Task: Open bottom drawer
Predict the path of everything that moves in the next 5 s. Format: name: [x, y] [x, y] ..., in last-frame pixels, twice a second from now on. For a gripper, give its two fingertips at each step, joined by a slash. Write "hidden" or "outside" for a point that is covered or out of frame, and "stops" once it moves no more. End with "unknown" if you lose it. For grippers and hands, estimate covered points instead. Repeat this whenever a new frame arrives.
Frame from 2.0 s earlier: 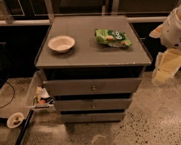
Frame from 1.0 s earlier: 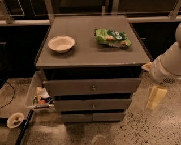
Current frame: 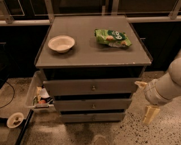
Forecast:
robot gripper with yellow fingers: [135, 83]/[145, 124] [129, 94]/[137, 132] [124, 105]/[130, 139] [121, 109]/[127, 139] [121, 109]/[127, 139] [120, 109]/[126, 137] [118, 110]/[125, 137] [117, 112]/[125, 138] [116, 112]/[124, 138] [114, 113]/[121, 138] [112, 113]/[118, 136]

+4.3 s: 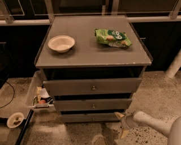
robot gripper with yellow fingers: [115, 113]/[122, 138] [113, 113]/[119, 137] [112, 112]/[117, 135] [111, 111]/[116, 133] [111, 110]/[114, 131] [110, 110]/[113, 129] [109, 111]/[111, 124] [109, 114]/[109, 122] [109, 115]/[110, 123] [109, 115]/[110, 123] [109, 114]/[111, 127]

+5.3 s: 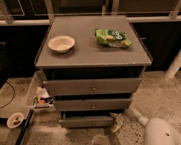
gray wooden drawer with knob: [92, 120] [92, 121] [92, 122] [92, 122] [92, 123] [92, 123] [92, 123] [93, 126] stops
robot gripper with yellow fingers: [110, 113]/[113, 131] [111, 118]/[112, 129] [111, 120]/[112, 128] [111, 121]/[113, 129] [112, 121]/[115, 133] [114, 121]/[119, 139] [117, 124]/[121, 142] [118, 129]/[120, 138] [119, 131]/[120, 137] [118, 131]/[120, 137] [118, 129]/[124, 141]

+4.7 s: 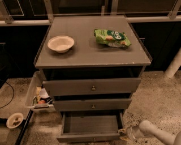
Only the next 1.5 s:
robot gripper with yellow fingers: [118, 131]/[120, 138] [119, 129]/[125, 143] [119, 123]/[130, 144] [119, 120]/[132, 144]

